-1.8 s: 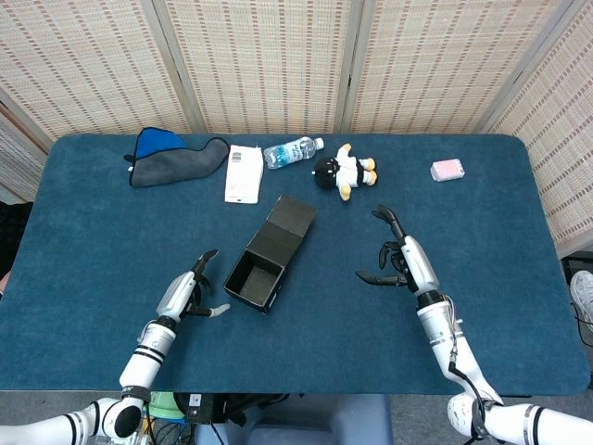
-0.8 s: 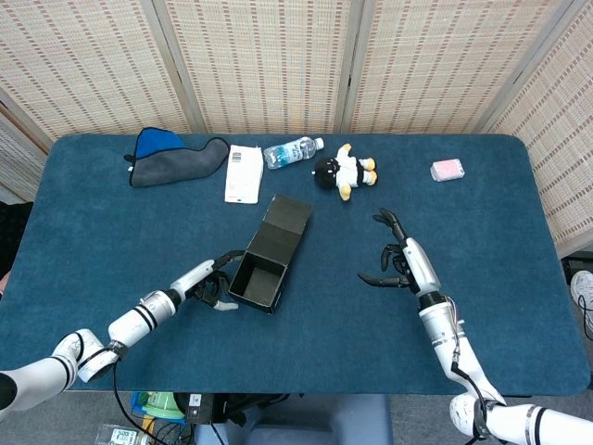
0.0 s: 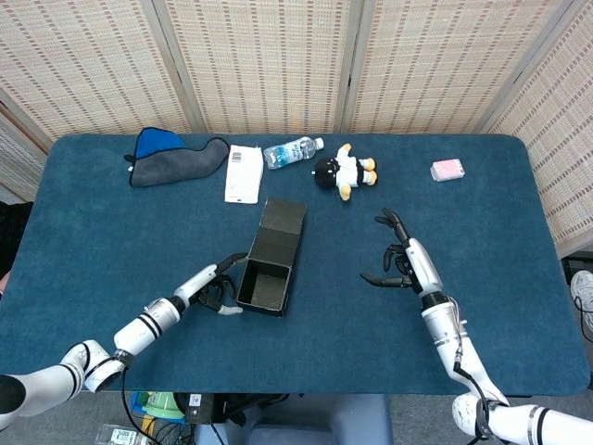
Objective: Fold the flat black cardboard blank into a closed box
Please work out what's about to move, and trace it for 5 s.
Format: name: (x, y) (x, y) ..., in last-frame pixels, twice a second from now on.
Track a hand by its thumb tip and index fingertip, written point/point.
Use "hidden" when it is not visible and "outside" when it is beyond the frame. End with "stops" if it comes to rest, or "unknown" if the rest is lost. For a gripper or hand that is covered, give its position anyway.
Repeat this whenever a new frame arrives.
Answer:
black cardboard box: (271, 261) (271, 261) (271, 261) (267, 258) (259, 255) (262, 259) (272, 267) (266, 267) (261, 286) (261, 298) (262, 299)
left robot hand: (243, 310)/(248, 255) (250, 308)/(250, 253) (255, 310)/(248, 257) (252, 308)/(244, 258) (243, 307)/(235, 255) (242, 314)/(237, 259) (248, 324)/(246, 267) (247, 324)/(243, 270) (245, 321)/(245, 270) stops
right robot hand: (360, 274)/(374, 219) (363, 273)/(377, 219) (366, 272)/(381, 219) (364, 272)/(377, 221) (348, 277)/(357, 230) (321, 271)/(327, 232) (292, 255)/(299, 227) (278, 257)/(287, 227) (272, 279)/(263, 235) (274, 300)/(256, 246) (282, 319)/(265, 258)

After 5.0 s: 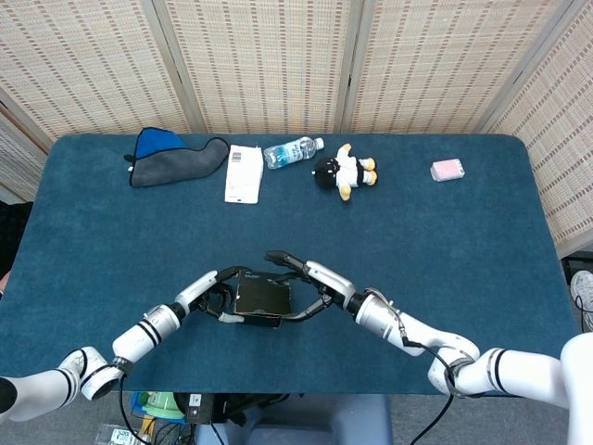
left robot hand: (244, 319)/(249, 269) (240, 319)/(252, 270) (236, 321)/(253, 269) (233, 317)/(252, 262) (236, 305)/(247, 252) (241, 313)/(245, 256) (229, 303)/(224, 246) (212, 288)/(199, 233) stops
right robot hand: (282, 319)/(265, 258) (286, 333)/(271, 269) (293, 351)/(272, 286) (290, 353)/(260, 290) (286, 334)/(260, 270) (282, 321)/(259, 261) (280, 318)/(258, 266) (278, 317)/(257, 275) (280, 314)/(260, 275) (282, 313)/(266, 279) (281, 309)/(267, 277)

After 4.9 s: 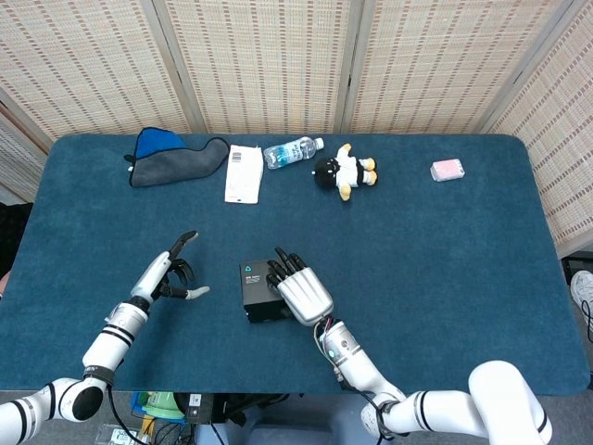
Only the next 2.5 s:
black cardboard box: (267, 291) (264, 287) (262, 284) (260, 280) (261, 282) (264, 285)
left robot hand: (209, 288)/(197, 233) (209, 286)/(198, 231) (209, 287)/(198, 231) (208, 287)/(197, 232) (204, 286)/(194, 230) (190, 281)/(177, 223)
right robot hand: (282, 311)/(268, 277) (279, 306)/(265, 274) (276, 304)/(262, 275) (273, 302)/(259, 275) (274, 304)/(255, 268) (305, 292)/(287, 247)

